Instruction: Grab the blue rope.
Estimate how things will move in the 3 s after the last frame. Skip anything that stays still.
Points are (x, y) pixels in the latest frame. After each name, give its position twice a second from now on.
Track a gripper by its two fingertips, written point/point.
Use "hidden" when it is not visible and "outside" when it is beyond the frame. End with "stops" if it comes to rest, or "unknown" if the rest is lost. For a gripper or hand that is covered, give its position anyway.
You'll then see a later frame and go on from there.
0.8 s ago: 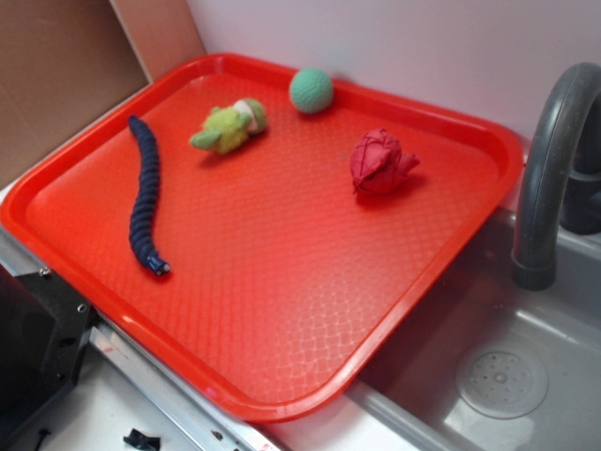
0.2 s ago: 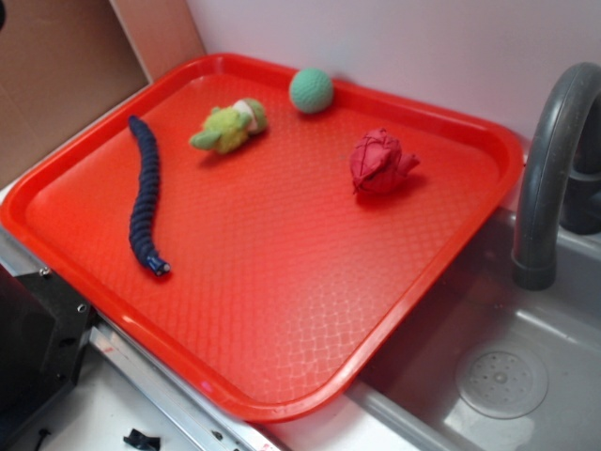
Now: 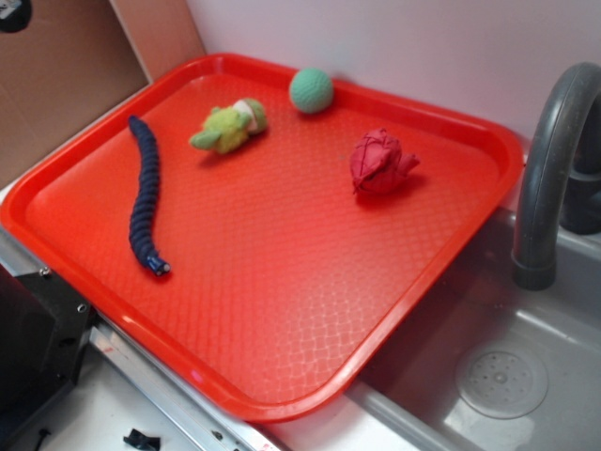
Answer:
dark blue rope: (146, 195) (146, 195) (146, 195) (146, 195) (137, 175) (125, 150) (114, 125)
robot's right gripper: outside/(18, 15) (32, 96)/(98, 82) (97, 160)/(158, 154) (125, 198)/(180, 198) (138, 195)/(185, 200) (152, 195)/(176, 197) (134, 152)/(155, 158)

